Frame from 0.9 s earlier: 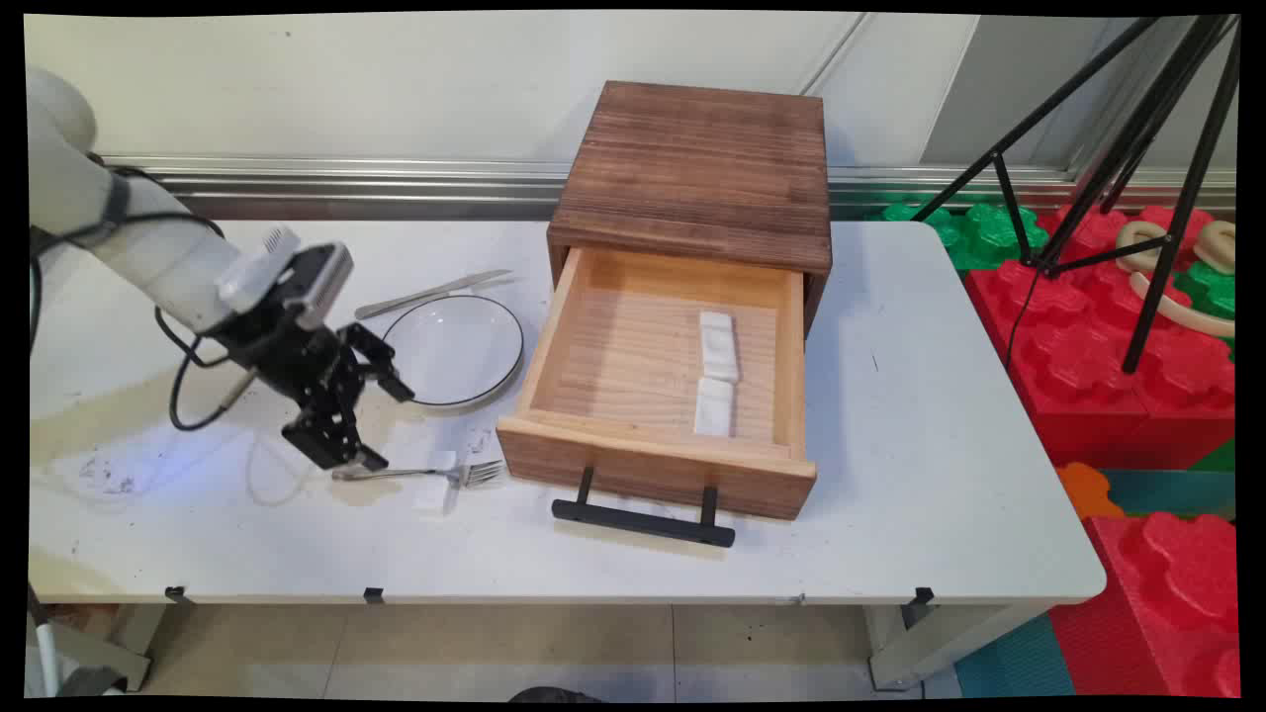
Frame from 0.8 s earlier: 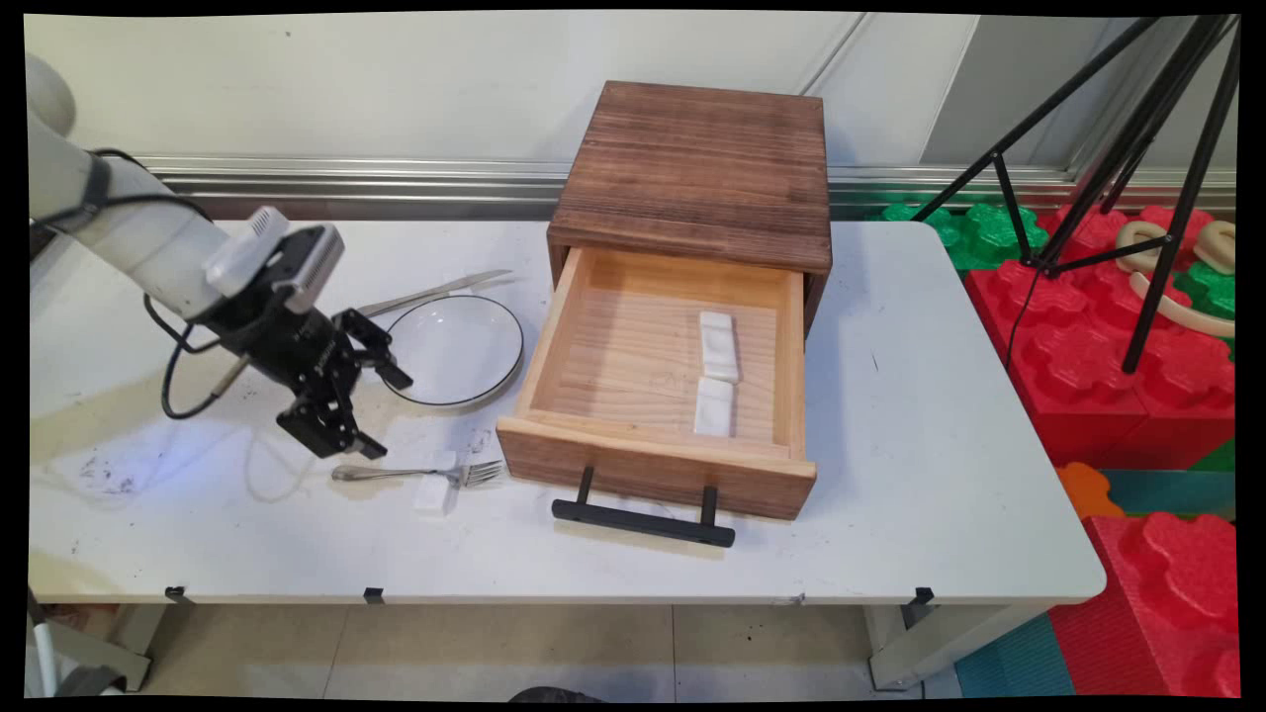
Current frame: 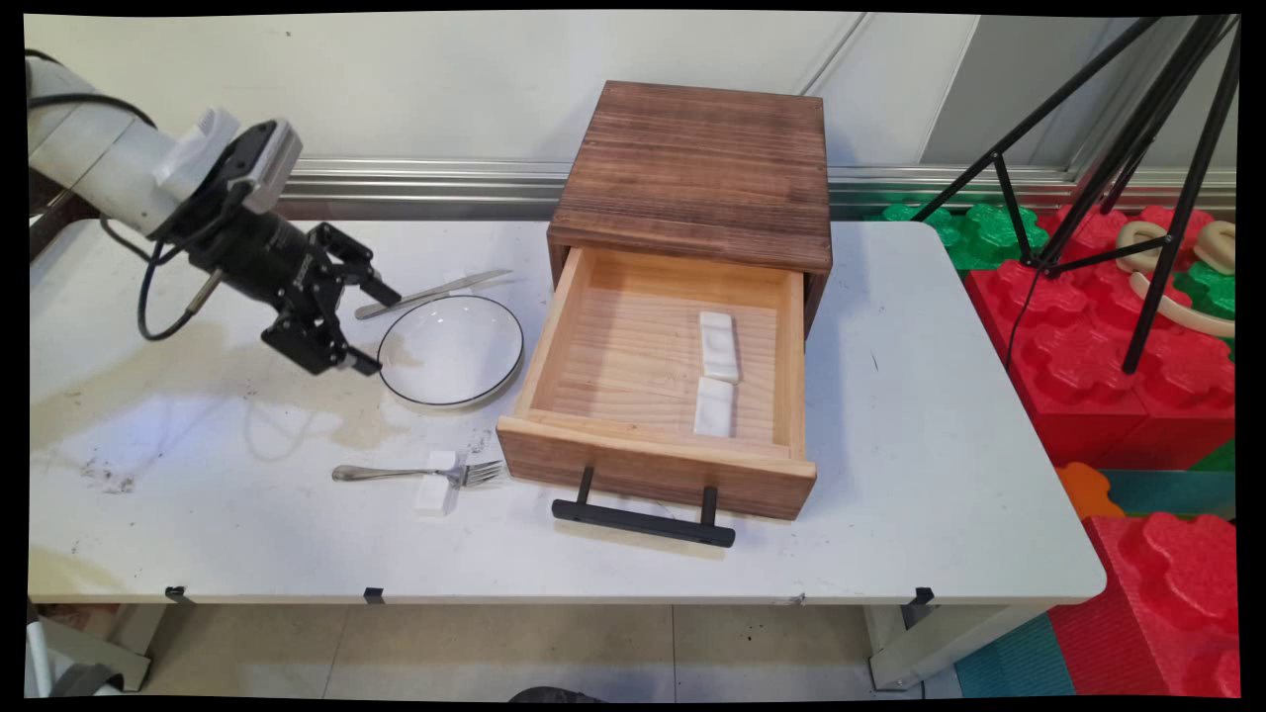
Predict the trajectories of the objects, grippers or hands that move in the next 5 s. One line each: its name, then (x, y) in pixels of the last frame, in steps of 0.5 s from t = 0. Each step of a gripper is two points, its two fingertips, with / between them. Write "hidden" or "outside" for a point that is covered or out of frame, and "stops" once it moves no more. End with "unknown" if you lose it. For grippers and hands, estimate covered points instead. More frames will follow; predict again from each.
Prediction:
silver table knife: (433, 293) (433, 293) (433, 293) (433, 293) (433, 293) (433, 293) (433, 290) (430, 283) (420, 271) (410, 258) (402, 241)
black robot gripper: (376, 370)/(396, 301) (388, 334)/(400, 271) (400, 298)/(405, 241) (402, 290)/(404, 237) (410, 299)/(412, 249) (416, 304)/(418, 256) (424, 300)/(425, 270) (426, 293)/(428, 281) (416, 281)/(419, 270) (406, 270)/(409, 258) (398, 253)/(402, 241)

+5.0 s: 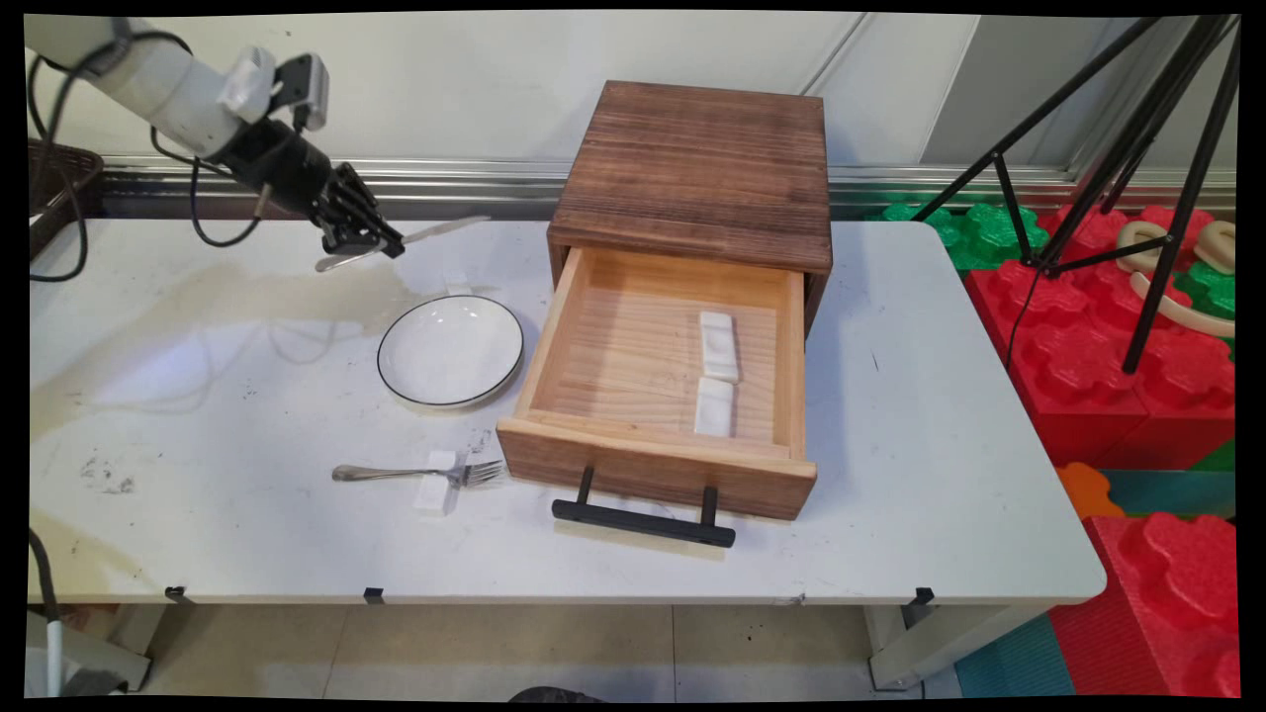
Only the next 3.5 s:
silver table knife: (402, 241) (429, 209) (481, 198) (570, 217) (644, 248) (688, 288) (692, 320) (680, 336)
black robot gripper: (398, 253)/(402, 241) (421, 225)/(427, 213) (477, 214)/(483, 200) (560, 233)/(566, 220) (629, 266)/(635, 254) (675, 304)/(681, 292) (684, 332)/(688, 321) (672, 346)/(675, 334)

